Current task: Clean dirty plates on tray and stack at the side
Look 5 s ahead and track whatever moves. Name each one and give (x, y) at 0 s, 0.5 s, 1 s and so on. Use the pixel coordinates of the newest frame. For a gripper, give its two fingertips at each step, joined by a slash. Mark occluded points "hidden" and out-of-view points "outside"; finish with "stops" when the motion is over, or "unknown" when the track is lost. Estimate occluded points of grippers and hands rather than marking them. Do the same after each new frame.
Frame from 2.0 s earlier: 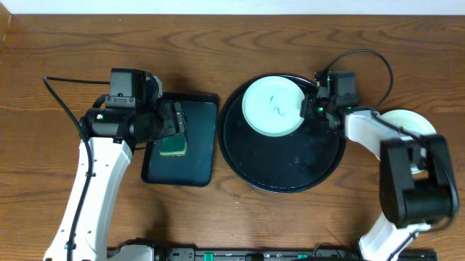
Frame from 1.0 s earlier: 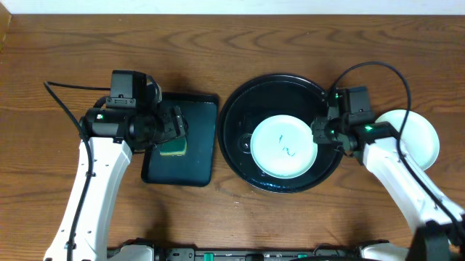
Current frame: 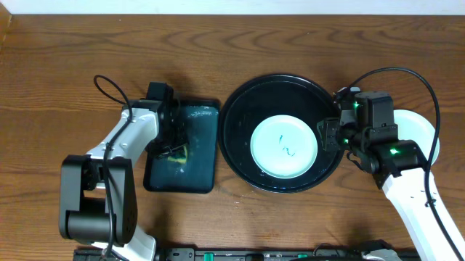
green and yellow sponge: (176, 148) (176, 149) (182, 141) (194, 120) (253, 132) (265, 139) (266, 144) (266, 143) (282, 141) (285, 148) (252, 136)
robot's left gripper: (174, 152)/(176, 151) (160, 143)/(176, 137) (172, 145)/(173, 145) (190, 117)/(191, 117) (252, 127)/(254, 127) (284, 147)/(286, 147) (291, 150)/(292, 150) (254, 138)/(256, 138) (289, 137)/(291, 137) (279, 146)/(281, 146) (241, 134)/(243, 134)
robot's right gripper: (319, 125)/(331, 125) (319, 125)/(331, 125) (321, 134)/(332, 134) (310, 149)/(316, 150) (313, 146)/(313, 146) (314, 146)/(314, 146) (314, 146)/(314, 146) (311, 149)/(311, 149) (312, 148)/(312, 148) (310, 148)/(310, 148) (306, 150)/(306, 150)

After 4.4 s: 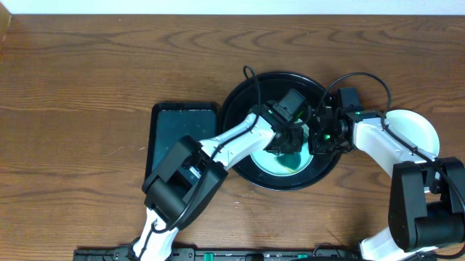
pale green plate: (281, 145) (277, 145) (282, 148) (293, 130) (289, 125) (289, 122) (288, 119) (289, 115) (291, 113) (300, 120) (344, 119)
green and yellow sponge: (291, 151) (258, 139) (223, 127) (181, 138) (182, 144) stops
robot's left gripper: (289, 146)/(290, 146) (245, 133)/(246, 134) (194, 107)/(197, 106) (168, 137)/(184, 134) (163, 126)/(190, 121) (159, 124)/(189, 119) stops
robot's right gripper: (311, 148)/(311, 148) (308, 150)/(308, 150) (315, 151)/(315, 151) (326, 121)/(326, 121) (320, 112)/(320, 112) (316, 114)/(316, 114) (313, 114)/(313, 114) (314, 110)/(314, 110) (312, 111)/(312, 111) (322, 112)/(322, 112) (392, 123)/(392, 123)

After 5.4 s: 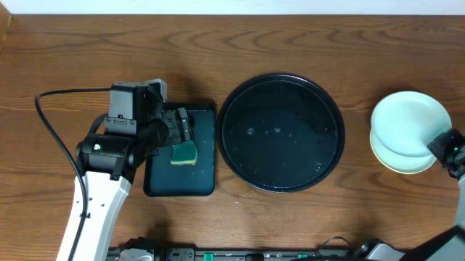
pale green plate: (411, 124) (405, 141) stops
robot's left gripper: (159, 124)/(189, 119) (159, 124)/(189, 119) (159, 124)/(189, 119) (159, 124)/(189, 119) (159, 124)/(189, 119) (159, 124)/(189, 119) (159, 124)/(189, 119) (156, 123)/(186, 119) (123, 130)/(157, 128) (125, 146)/(157, 143) (131, 151)/(161, 146)
robot's right gripper: (443, 145)/(443, 145) (429, 128)/(438, 141) (317, 144)/(347, 131) (332, 139)/(371, 127) (339, 144)/(381, 138) (331, 152)/(369, 145) stops

